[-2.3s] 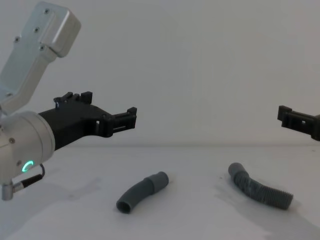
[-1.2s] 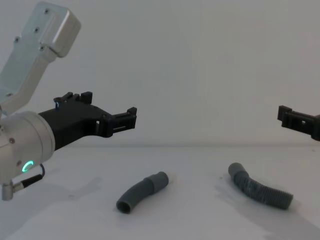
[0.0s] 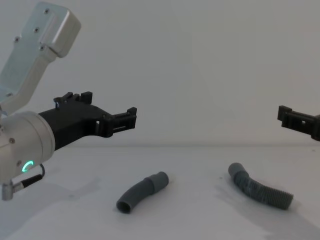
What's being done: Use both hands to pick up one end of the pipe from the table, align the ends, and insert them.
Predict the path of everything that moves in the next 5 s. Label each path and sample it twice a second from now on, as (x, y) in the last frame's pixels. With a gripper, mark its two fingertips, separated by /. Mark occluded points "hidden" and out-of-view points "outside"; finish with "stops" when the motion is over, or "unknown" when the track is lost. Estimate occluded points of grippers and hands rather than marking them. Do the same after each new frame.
gray corrugated hose: (258, 190) (258, 190) (258, 190) (258, 190) (258, 190) (258, 190) (258, 190) (258, 190) (258, 190) (255, 190) (250, 190)
left gripper: (89, 98)/(134, 116) (95, 99)/(138, 117) (109, 104)/(149, 119) (118, 122)/(157, 131) (121, 142)/(160, 151) (120, 156)/(160, 166) (120, 170)/(159, 182) (120, 173)/(158, 188) (120, 177)/(157, 195) stops
right gripper: (281, 113)/(319, 101) (279, 116)/(319, 104) (276, 124)/(319, 112) (259, 140)/(305, 128) (246, 156)/(290, 143) (240, 166)/(284, 154) (235, 176)/(278, 164) (228, 183)/(269, 169) (221, 189)/(261, 175) (223, 188)/(254, 178) (228, 188)/(247, 180)

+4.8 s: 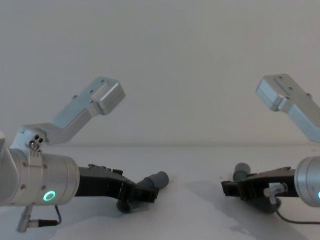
gray hose with white connector: (143, 190) (143, 190) (143, 190) (143, 190) (138, 187) (138, 187) (140, 172) (142, 158) (144, 140) (150, 109) (149, 97)
gray corrugated hose: (254, 190) (244, 190) (241, 190) (241, 190) (241, 190) (241, 190) (242, 178) (243, 166) (245, 150) (251, 123) (256, 110)
left gripper: (119, 175)/(157, 195) (119, 175)/(157, 195) (119, 175)/(157, 195) (123, 176)/(154, 193) (130, 179)/(142, 189) (130, 179)/(142, 189) (132, 164)/(143, 175) (134, 149)/(144, 162) (138, 130)/(145, 145) (146, 95)/(147, 115) (149, 82)/(148, 103)
right gripper: (224, 188)/(250, 179) (234, 188)/(242, 181) (235, 187)/(242, 181) (235, 187)/(242, 181) (235, 187)/(242, 181) (235, 187)/(242, 181) (238, 176)/(243, 168) (240, 164)/(245, 156) (244, 150)/(248, 141) (253, 125)/(257, 116) (262, 114)/(266, 104)

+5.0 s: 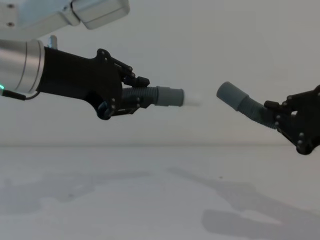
gray corrugated hose: (256, 110) (255, 115) (254, 120) (253, 119) (251, 114) (249, 109) (250, 106) (251, 107) (252, 109) stops
right gripper: (262, 114)/(266, 104) (260, 119)/(264, 109) (259, 124)/(262, 114) (257, 122)/(259, 113) (255, 117)/(257, 108) (253, 112)/(255, 103) (253, 109)/(254, 100) (255, 110)/(256, 102) (255, 113)/(256, 104) stops

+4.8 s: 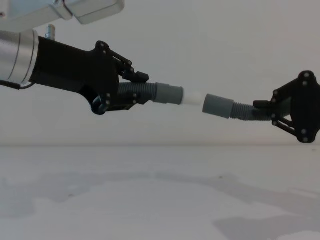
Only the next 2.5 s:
gray corrugated hose: (250, 109) (251, 109) (248, 106) (244, 104) stops
right gripper: (253, 113)/(254, 104) (254, 112)/(255, 104) (251, 108)/(253, 100) (247, 106)/(249, 98) stops

